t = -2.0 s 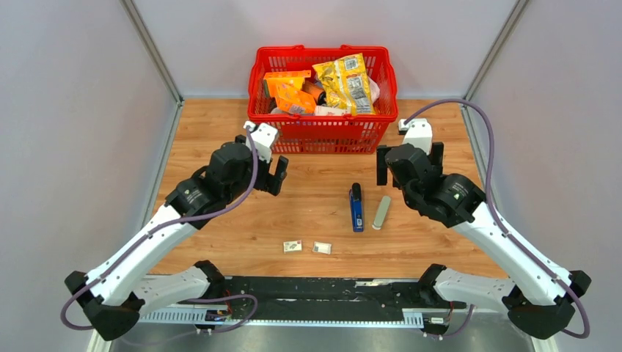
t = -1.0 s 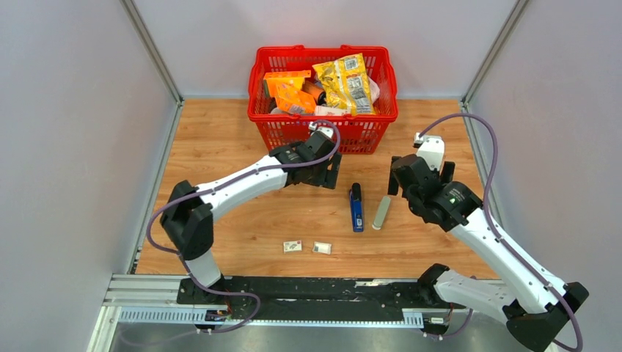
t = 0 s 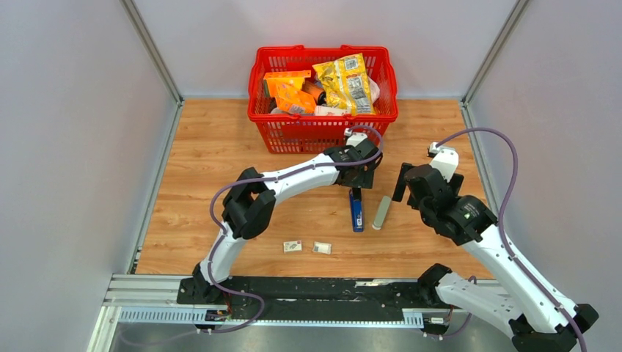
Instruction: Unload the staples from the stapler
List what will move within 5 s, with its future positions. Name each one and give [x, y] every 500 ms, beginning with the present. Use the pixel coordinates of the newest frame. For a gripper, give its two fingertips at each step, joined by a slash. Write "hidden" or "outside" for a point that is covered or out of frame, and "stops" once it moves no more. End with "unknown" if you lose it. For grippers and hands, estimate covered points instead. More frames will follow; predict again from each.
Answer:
blue stapler: [357, 207] [357, 207] [355, 207] [352, 207] [346, 209] [335, 208] [324, 220] [325, 219] [327, 234] [325, 244] [323, 246]
robot's left gripper: [340, 181]/[364, 184] [340, 190]/[363, 193] [349, 194]/[361, 195] [351, 195]/[359, 196] [349, 197]/[356, 201] [341, 198]/[346, 204] [332, 215]/[334, 221] [333, 210]/[335, 217] [335, 225]/[334, 233] [333, 233]/[331, 242] [332, 234]/[330, 243]
robot's right gripper: [403, 187]/[436, 194] [402, 189]/[436, 196] [403, 190]/[436, 198] [402, 191]/[436, 199] [402, 193]/[435, 200] [400, 193]/[434, 199] [388, 200]/[420, 199] [377, 209]/[403, 198] [362, 221]/[377, 200] [343, 240]/[349, 215] [340, 244]/[346, 218]

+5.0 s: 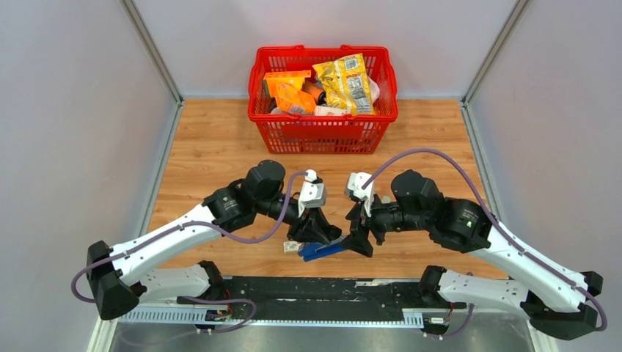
blue stapler: [323, 246] [323, 246] [324, 246] [322, 245] [307, 239] [310, 232] [315, 225] [313, 220] [312, 215] [309, 213] [305, 210]
robot's left gripper: [332, 234]/[331, 243] [332, 235]/[330, 243] [333, 235]/[331, 243] [332, 230]/[330, 239] [326, 216]/[326, 225] [327, 210]/[327, 219] [326, 207]/[327, 216] [323, 197]/[326, 205] [321, 193]/[325, 201] [321, 191]/[324, 198] [316, 182]/[321, 188]
robot's right gripper: [340, 243]/[346, 218] [336, 246]/[339, 228] [337, 244]/[338, 239] [338, 247]/[339, 243] [327, 249]/[329, 244] [332, 244]/[336, 233] [343, 234]/[351, 219] [344, 206]/[344, 206] [331, 196]/[331, 196] [328, 198]/[328, 198] [320, 201]/[320, 201]

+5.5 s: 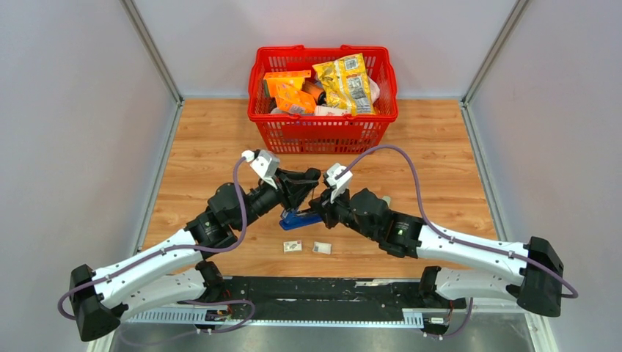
blue stapler: [300, 207] [297, 199] [295, 199] [297, 195] [298, 189] [293, 180] [285, 180] [283, 183] [283, 185] [281, 181] [283, 186]
robot's left gripper: [311, 174]/[316, 179] [307, 158]/[313, 163] [310, 148]/[317, 152] [311, 139]/[318, 142] [314, 138]/[321, 141] [297, 135]/[304, 138] [285, 136]/[292, 139] [283, 140]/[290, 143] [281, 144]/[287, 148] [277, 154]/[284, 157] [283, 163]/[289, 167]
robot's right gripper: [310, 202]/[310, 202] [304, 208]/[304, 208] [294, 208]/[294, 208] [295, 203]/[295, 203] [296, 201]/[296, 201] [319, 190]/[319, 190] [321, 214]/[321, 214] [298, 228]/[298, 228] [297, 208]/[297, 208] [303, 192]/[303, 192] [307, 184]/[307, 184]

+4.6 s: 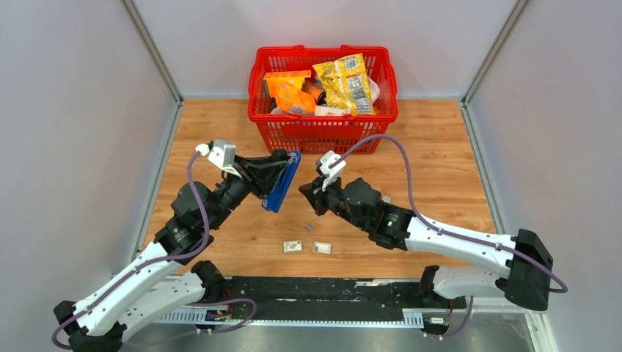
blue stapler: [280, 180] [285, 187] [282, 194] [273, 199] [267, 202] stops
robot's left gripper: [279, 157]/[285, 160] [286, 165]/[293, 169] [285, 172]/[292, 175] [269, 179]/[276, 180] [266, 184]/[274, 185] [268, 189]/[275, 189] [266, 189]/[277, 190] [255, 180]/[277, 180] [276, 167]/[297, 172] [328, 171]/[347, 181] [354, 185]/[373, 196]
robot's right gripper: [300, 187]/[300, 187] [317, 184]/[317, 184] [351, 187]/[351, 187] [349, 200]/[349, 200] [350, 204]/[350, 204] [349, 205]/[350, 204] [347, 207]/[350, 205] [347, 207]/[350, 205] [356, 204]/[360, 202] [388, 197]/[394, 196] [405, 200]/[411, 199]

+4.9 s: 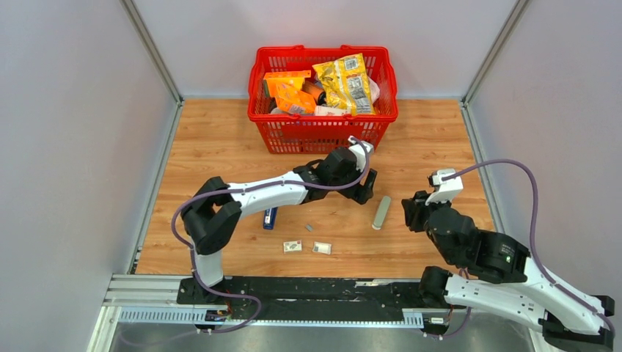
grey-white stapler: [381, 212] [381, 212] [381, 212] [381, 212] [382, 212] [379, 212] [373, 217] [368, 226] [364, 233] [359, 236] [354, 238]
robot's left gripper: [353, 184]/[372, 194] [371, 179]/[390, 190] [371, 191]/[389, 204] [374, 196]/[390, 207] [376, 196]/[391, 205] [381, 201]/[387, 204] [373, 210]/[379, 214] [382, 212]/[386, 219] [377, 226]/[378, 235] [372, 230]/[372, 238] [368, 229]/[368, 238]
robot's right gripper: [404, 200]/[410, 199] [406, 200]/[412, 200] [406, 201]/[413, 200] [406, 201]/[413, 200] [405, 201]/[412, 200] [405, 201]/[412, 200] [406, 202]/[413, 201] [406, 205]/[411, 204] [390, 215]/[390, 215] [373, 226]/[373, 226] [367, 229]/[367, 229]

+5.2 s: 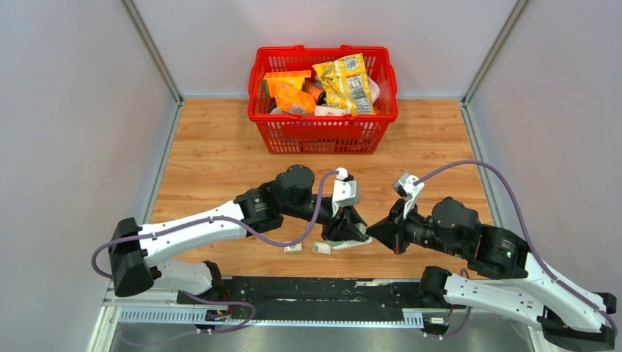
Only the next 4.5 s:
grey-white stapler: [352, 239] [343, 238] [341, 226] [344, 214] [343, 208] [341, 204] [335, 199] [334, 198] [338, 199] [344, 200]
robot's left gripper: [366, 228]/[366, 237] [360, 229]/[361, 238] [357, 223]/[358, 232] [367, 201]/[367, 212] [363, 192]/[365, 202] [354, 189]/[358, 197] [346, 175]/[352, 181] [341, 172]/[348, 178] [343, 172]/[350, 177] [354, 173]/[360, 177]
robot's right gripper: [366, 231]/[366, 231] [360, 232]/[360, 232] [353, 238]/[353, 238] [353, 250]/[353, 250] [369, 234]/[369, 234] [371, 209]/[371, 209] [349, 194]/[349, 194] [339, 191]/[339, 191] [336, 199]/[336, 199] [347, 203]/[347, 203]

